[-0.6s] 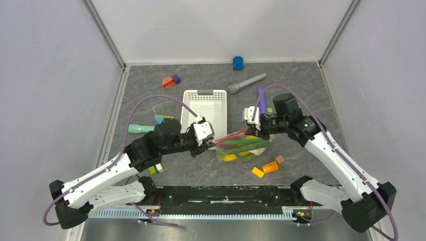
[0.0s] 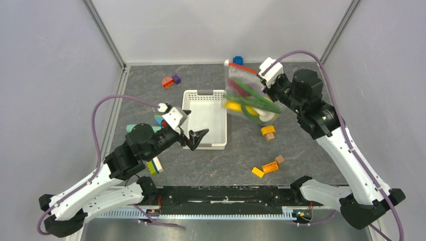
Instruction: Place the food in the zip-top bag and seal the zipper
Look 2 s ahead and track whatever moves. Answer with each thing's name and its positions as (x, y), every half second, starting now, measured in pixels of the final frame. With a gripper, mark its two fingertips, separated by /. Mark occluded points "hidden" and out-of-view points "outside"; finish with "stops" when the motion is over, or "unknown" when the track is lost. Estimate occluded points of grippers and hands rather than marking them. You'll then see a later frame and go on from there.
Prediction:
clear zip-top bag of toy food: (249, 95) (294, 89) (308, 101) (290, 99) (280, 96)
robot's left gripper: (193, 112)/(209, 129) (183, 109)/(203, 115) (178, 110)/(199, 113) (176, 109)/(197, 110) (161, 111)/(182, 106)
robot's right gripper: (263, 79)/(263, 79) (313, 64)/(313, 64) (315, 77)/(316, 77) (274, 84)/(292, 78) (303, 89)/(325, 93)

